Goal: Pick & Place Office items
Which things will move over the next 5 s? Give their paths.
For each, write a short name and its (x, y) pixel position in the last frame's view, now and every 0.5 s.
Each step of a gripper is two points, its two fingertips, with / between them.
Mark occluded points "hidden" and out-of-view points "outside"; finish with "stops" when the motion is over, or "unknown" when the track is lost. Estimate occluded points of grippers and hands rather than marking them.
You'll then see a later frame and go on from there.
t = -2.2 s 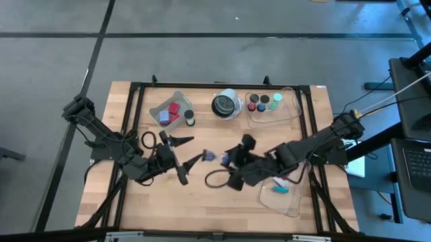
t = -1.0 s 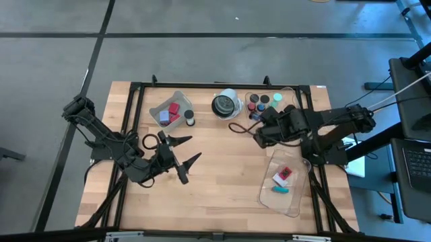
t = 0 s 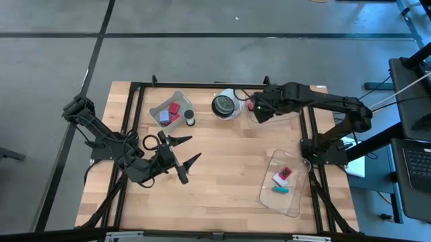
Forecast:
robot's left gripper: (192, 137)/(201, 152) (192, 138)/(201, 153) (192, 137)/(201, 153) (192, 137)/(201, 153) (192, 137)/(201, 152) (193, 133)/(202, 149) (194, 135)/(202, 150) (191, 142)/(197, 156) (184, 119)/(195, 127) (182, 108)/(193, 114) (182, 108)/(193, 114)
robot's right gripper: (269, 110)/(279, 105) (283, 120)/(292, 115) (285, 117)/(294, 113) (281, 120)/(289, 116) (280, 118)/(289, 114) (280, 114)/(291, 109) (275, 108)/(286, 103) (267, 115)/(278, 110) (263, 124)/(273, 117) stops

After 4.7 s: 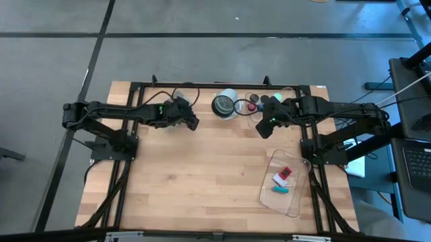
robot's left gripper: (185, 109)/(196, 115) (183, 109)/(194, 115) (184, 109)/(194, 115) (187, 110)/(197, 116) (188, 111)/(196, 117) (190, 110)/(197, 115) (198, 106)/(204, 112) (197, 102)/(199, 112) (188, 103)/(188, 115) (185, 103)/(185, 116) (185, 103)/(184, 116)
robot's right gripper: (260, 123)/(271, 114) (260, 124)/(271, 115) (260, 124)/(271, 115) (260, 123)/(270, 114) (258, 123)/(269, 113) (258, 121)/(269, 112) (253, 116)/(264, 106) (226, 124)/(230, 106) (213, 120)/(218, 102) (209, 123)/(213, 102) (206, 122)/(210, 101)

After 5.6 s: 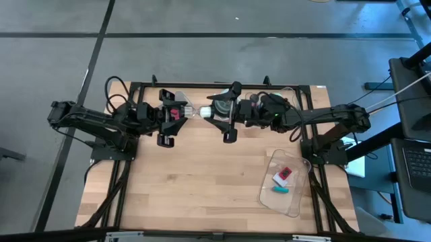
white sand timer: (198, 112) (197, 111) (196, 111) (197, 111) (197, 111) (197, 106) (209, 94) (247, 103) hidden hidden hidden
robot's left gripper: (186, 103)/(186, 117) (185, 102)/(186, 116) (185, 103)/(185, 117) (186, 103)/(187, 117) (186, 103)/(187, 117) (187, 96)/(190, 111) (188, 95)/(198, 105) (188, 107)/(197, 116) stops
robot's right gripper: (204, 116)/(207, 96) (204, 115)/(207, 95) (204, 118)/(206, 98) (204, 115)/(206, 101) (204, 115)/(206, 102) (204, 112)/(206, 99) (213, 100)/(219, 90) (248, 103)/(254, 96) (266, 109)/(274, 102) (268, 113)/(275, 108) (266, 111)/(274, 107)

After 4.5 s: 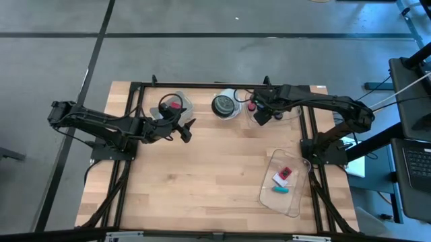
robot's left gripper: (187, 109)/(196, 119) (187, 109)/(195, 119) (187, 110)/(196, 119) (188, 109)/(197, 118) (189, 109)/(198, 118) (189, 109)/(198, 118) (189, 108)/(198, 118) (186, 104)/(195, 113) (165, 99)/(172, 110) (155, 101)/(160, 111) (156, 104)/(160, 115)
robot's right gripper: (268, 113)/(275, 108) (266, 111)/(274, 107) (265, 113)/(273, 108) (264, 114)/(272, 110) (264, 114)/(271, 109) (263, 115)/(270, 110) (262, 114)/(271, 108) (259, 106)/(268, 97) (265, 104)/(273, 93) (268, 114)/(276, 104) (265, 124)/(271, 113)

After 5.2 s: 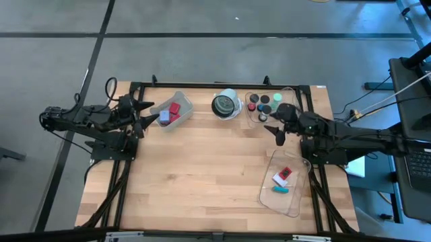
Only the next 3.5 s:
robot's left gripper: (155, 104)/(160, 114) (155, 105)/(160, 115) (157, 109)/(163, 118) (173, 123)/(176, 133) (172, 122)/(175, 131) stops

